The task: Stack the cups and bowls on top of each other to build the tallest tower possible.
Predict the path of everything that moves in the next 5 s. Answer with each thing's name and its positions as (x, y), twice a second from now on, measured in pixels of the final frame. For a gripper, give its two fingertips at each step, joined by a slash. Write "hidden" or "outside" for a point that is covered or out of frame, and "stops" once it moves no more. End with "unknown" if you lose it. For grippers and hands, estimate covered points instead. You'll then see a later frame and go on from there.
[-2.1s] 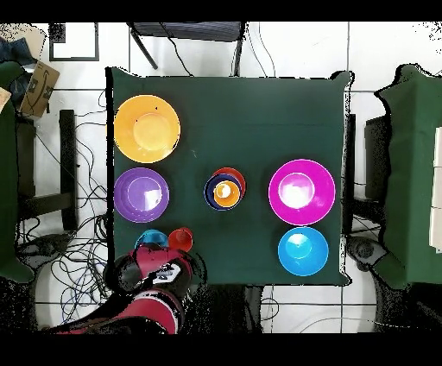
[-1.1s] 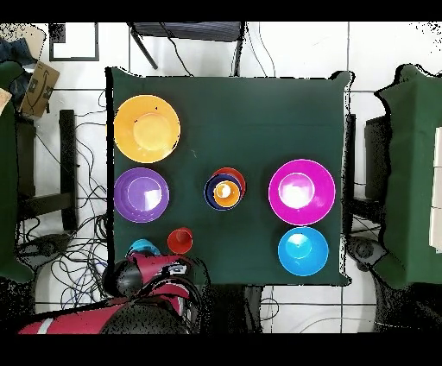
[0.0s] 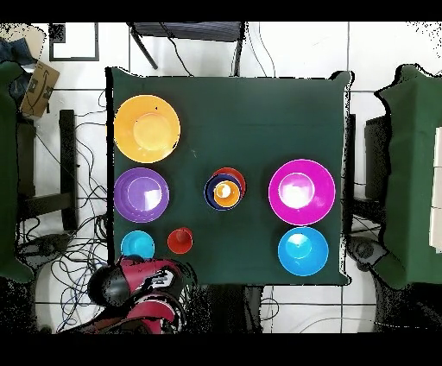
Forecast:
turquoise cup: (137, 247) (137, 250) (132, 255) (133, 254) (137, 254) (142, 238) (156, 208) (180, 178) (200, 166) (211, 162) (194, 169)
gripper: (138, 255)/(151, 256) (147, 256)/(151, 256) (148, 256)/(149, 256) (148, 256)/(148, 256) (150, 260)/(150, 260) (158, 247)/(158, 247) (171, 217)/(171, 217) (203, 186)/(203, 186) (228, 180)/(228, 180) (227, 174)/(227, 174) (213, 180)/(213, 180)

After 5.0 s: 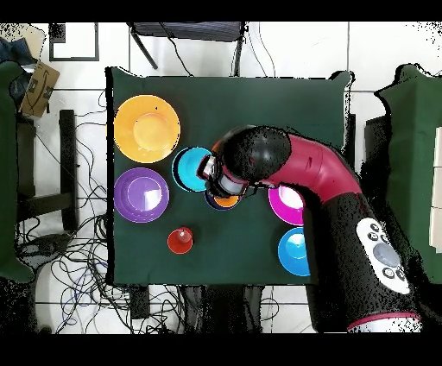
turquoise cup: (194, 169) (182, 166) (180, 165) (176, 165) (173, 165) (182, 167) (200, 167) (215, 161) (222, 161) (228, 160) (230, 161)
gripper: (213, 180)/(213, 180) (202, 176)/(202, 176) (202, 176)/(202, 176) (197, 175)/(197, 175) (194, 174)/(194, 174) (204, 176)/(204, 176) (224, 175)/(224, 175) (235, 170)/(235, 170) (242, 169)/(242, 169) (249, 169)/(249, 169) (252, 170)/(252, 170)

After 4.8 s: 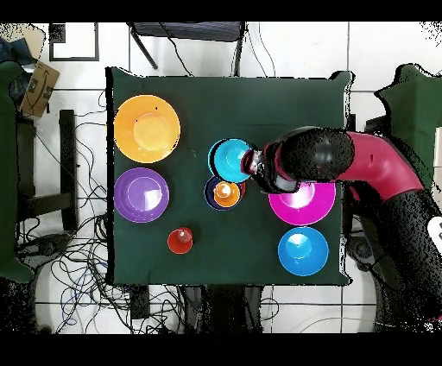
turquoise cup: (230, 160) (231, 162) (228, 172) (229, 183) (230, 188) (229, 187) (225, 188) (222, 191) (219, 194) stops
gripper: (250, 169)/(250, 169) (252, 170)/(252, 170) (249, 178)/(249, 178) (247, 188)/(247, 188) (251, 195)/(251, 195) (249, 194)/(249, 194) (246, 192)/(246, 192) (243, 195)/(243, 195) (238, 199)/(238, 199) stops

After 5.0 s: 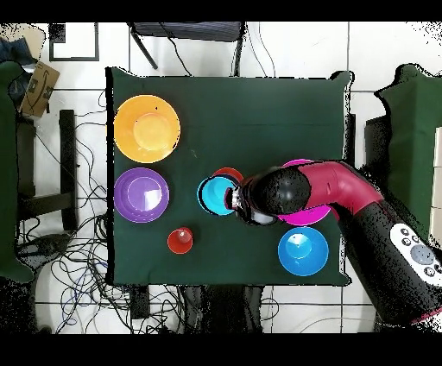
turquoise cup: (218, 195) (218, 195) (218, 195) (220, 196) (229, 193) stops
gripper: (237, 200)/(237, 200) (237, 200)/(237, 200) (237, 200)/(237, 200) (240, 202)/(240, 202) (233, 205)/(247, 206) (233, 206)/(247, 207) (233, 207)/(247, 208) (243, 207)/(258, 208) (261, 196)/(278, 197) (266, 187)/(283, 189) (267, 184)/(284, 185)

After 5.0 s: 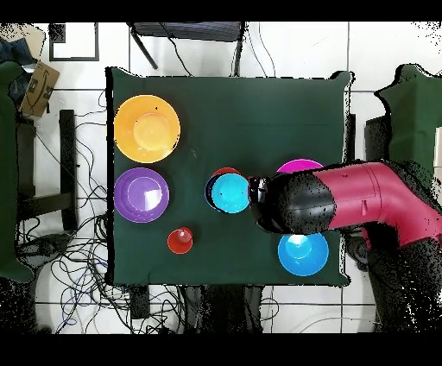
gripper: (267, 184)/(284, 186) (267, 180)/(285, 181) (262, 173)/(279, 174) (258, 170)/(275, 171) (261, 168)/(277, 169) (264, 180)/(280, 181) (268, 195)/(284, 195) (273, 202)/(288, 202) (265, 208)/(279, 207) (264, 216)/(277, 215) (278, 216)/(292, 215)

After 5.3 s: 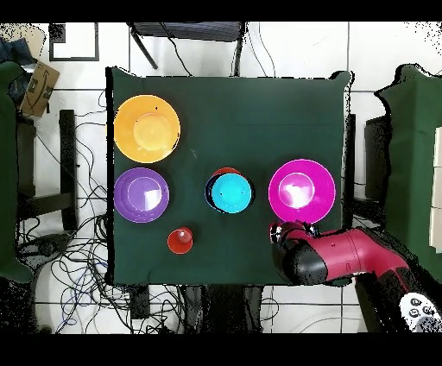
gripper: (282, 220)/(296, 220) (273, 228)/(287, 227) (267, 236)/(280, 234) (275, 248)/(288, 246) (287, 254)/(299, 253) (288, 256)/(301, 254) (290, 257)/(303, 256) (291, 256)/(304, 256) (287, 256)/(300, 256) (276, 253)/(289, 253) (268, 251)/(281, 250)

